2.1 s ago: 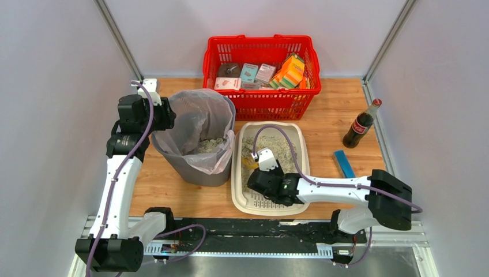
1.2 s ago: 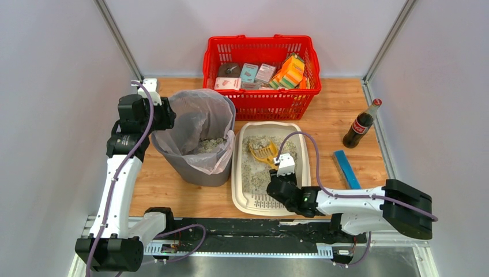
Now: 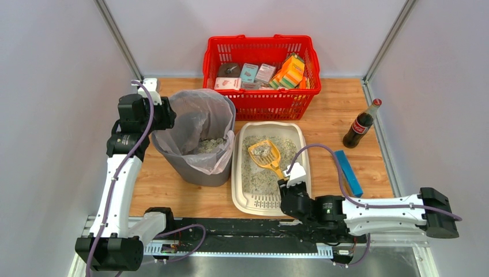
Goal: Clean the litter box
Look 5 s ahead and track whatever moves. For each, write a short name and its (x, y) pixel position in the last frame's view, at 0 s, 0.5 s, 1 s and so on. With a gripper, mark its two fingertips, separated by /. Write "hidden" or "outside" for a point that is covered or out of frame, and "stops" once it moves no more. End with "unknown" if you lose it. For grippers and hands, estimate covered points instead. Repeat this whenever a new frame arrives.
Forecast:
yellow litter scoop: (268, 160) (269, 162) (271, 160) (270, 161) (266, 163) (265, 161) (263, 162) (264, 159) (277, 147) (283, 132) (270, 110)
robot's left gripper: (166, 114)/(176, 114) (166, 114)/(176, 114) (166, 114)/(179, 114) (165, 114)/(182, 114) (162, 116)/(180, 117) (162, 116)/(180, 117) (156, 114)/(175, 114) (148, 114)/(170, 113) (148, 107)/(171, 106) (150, 113)/(171, 112) (148, 115)/(169, 113)
robot's right gripper: (280, 183)/(289, 179) (284, 185)/(293, 182) (283, 184)/(293, 181) (282, 184)/(291, 182) (278, 184)/(287, 181) (277, 183)/(286, 180) (274, 183)/(283, 179) (274, 180)/(283, 177) (288, 173)/(297, 170) (294, 157)/(304, 154) (287, 136)/(298, 131)

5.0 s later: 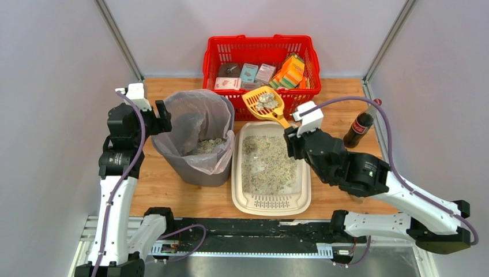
yellow litter scoop: (270, 109) (234, 97) (226, 99) (219, 116) (217, 115) (218, 115) (215, 129) (215, 130) (219, 129) (220, 129) (224, 123)
robot's left gripper: (148, 115)/(169, 113) (153, 116)/(170, 115) (159, 116)/(170, 116) (164, 115)/(166, 114) stops
robot's right gripper: (286, 135)/(296, 130) (260, 119)/(270, 111) (251, 117)/(258, 107) (245, 128)/(249, 118) (243, 127)/(247, 118) (245, 125)/(248, 116) (239, 142)/(240, 134) (241, 138)/(241, 130) (244, 141)/(243, 136) (244, 138)/(243, 133) (243, 153)/(242, 148)

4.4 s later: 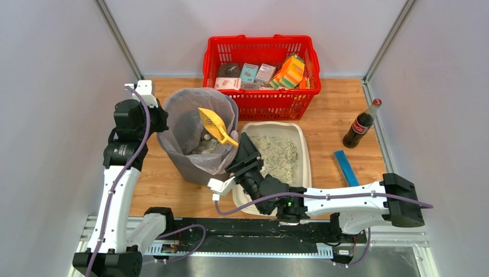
yellow litter scoop: (219, 130) (223, 123) (228, 117) (231, 115) (228, 123) (224, 127) (252, 107) (281, 87) (288, 100) (287, 123) (282, 148)
robot's left gripper: (167, 113)/(167, 113) (167, 113)/(167, 113) (167, 113)/(168, 113) (167, 113)/(168, 113) (168, 113)/(168, 113) (167, 113)/(168, 113) (158, 116)/(176, 116) (149, 112)/(169, 111) (153, 100)/(174, 102) (165, 103)/(184, 106) (163, 105)/(182, 108)
robot's right gripper: (244, 140)/(242, 135) (245, 145)/(244, 141) (245, 153)/(244, 147) (249, 139)/(252, 132) (248, 156)/(249, 149) (246, 147)/(249, 139) (252, 123)/(260, 115) (287, 108)/(298, 103) (294, 122)/(305, 119) (295, 141)/(305, 138) (292, 160)/(301, 156)

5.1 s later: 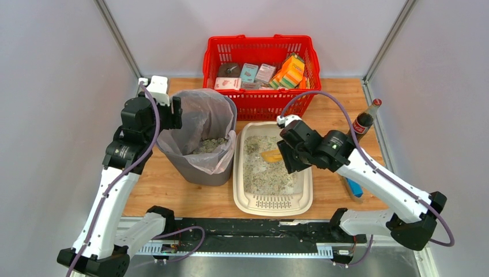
yellow litter scoop: (278, 155) (266, 162) (259, 164) (260, 164) hidden hidden hidden hidden (256, 142) (259, 143) (262, 141)
beige litter box: (273, 168) (273, 168) (273, 168) (272, 168) (271, 168) (271, 163) (271, 158) (271, 153) (271, 151) stops
robot's right gripper: (288, 165)/(297, 161) (272, 168)/(281, 166) (264, 174)/(273, 171) (263, 175)/(272, 173) (260, 171)/(269, 169) (261, 168)/(270, 167) (261, 162)/(270, 161) (261, 156)/(270, 156) (262, 156)/(270, 156) (261, 158)/(269, 158) (262, 154)/(270, 153)

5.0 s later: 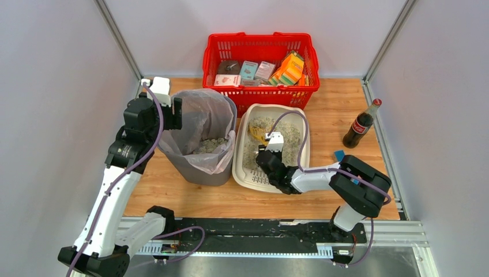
yellow litter scoop: (262, 141) (263, 141) (265, 146) (269, 147) (270, 145) hidden (275, 149) (274, 147) (274, 147) (278, 147) (277, 145)
robot's right gripper: (262, 153)/(270, 152) (264, 144)/(273, 143) (265, 146)/(274, 145) (270, 151)/(279, 151) (273, 154)/(282, 154) (266, 148)/(283, 147) (268, 153)/(280, 152) (268, 149)/(274, 148) (269, 149)/(274, 148) (274, 149)/(279, 149) (276, 146)/(280, 146)

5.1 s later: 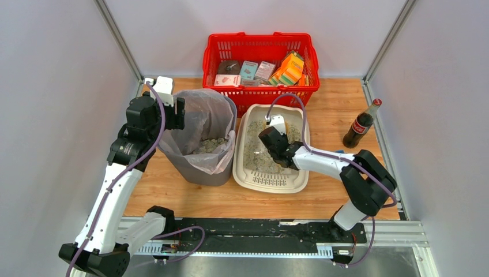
robot's left gripper: (164, 107)/(184, 110) (165, 106)/(184, 110) (165, 106)/(185, 110) (165, 106)/(185, 110) (164, 106)/(185, 110) (164, 106)/(184, 110) (163, 106)/(184, 110) (162, 106)/(183, 110) (160, 106)/(182, 110) (147, 108)/(171, 108) (143, 112)/(167, 112)
robot's right gripper: (276, 146)/(281, 145) (282, 149)/(287, 148) (282, 159)/(287, 158) (279, 162)/(284, 161) (279, 162)/(284, 161) (283, 164)/(288, 163) (278, 164)/(283, 162) (282, 163)/(286, 162) (283, 163)/(287, 162) (276, 157)/(281, 156) (276, 159)/(281, 157)

